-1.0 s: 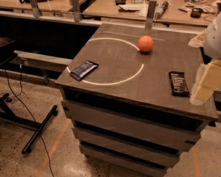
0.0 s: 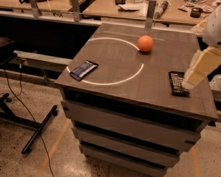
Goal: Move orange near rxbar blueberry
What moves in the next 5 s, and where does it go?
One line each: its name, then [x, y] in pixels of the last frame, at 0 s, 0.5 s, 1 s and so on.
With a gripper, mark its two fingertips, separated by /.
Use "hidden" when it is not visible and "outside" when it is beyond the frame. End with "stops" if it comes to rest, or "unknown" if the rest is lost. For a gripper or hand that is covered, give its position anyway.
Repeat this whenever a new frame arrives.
orange: [145, 44] [145, 44] [145, 44] [145, 44] [145, 44] [145, 44] [145, 44] [145, 43] [145, 43] [131, 46] [117, 49]
robot gripper: [185, 85]/[192, 31] [177, 61]/[193, 19] [165, 41]/[186, 21] [151, 36]/[162, 25] [136, 38]/[144, 30] [132, 44]/[138, 37] [131, 49]/[138, 40] [134, 49]/[141, 40] [139, 48]/[144, 38] [127, 52]/[131, 39] [115, 57]/[117, 40]

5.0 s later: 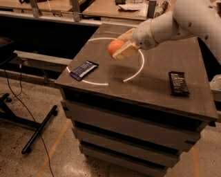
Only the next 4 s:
orange: [117, 49] [107, 53] [103, 57] [100, 60] [98, 60] [100, 59] stops
robot gripper: [115, 57]/[117, 40] [106, 60]/[107, 43] [102, 63]/[102, 48] [100, 65]/[99, 51] [98, 66]/[98, 51] [100, 67]/[99, 49] [103, 72]/[102, 44] [108, 69]/[106, 41] [118, 65]/[118, 34]

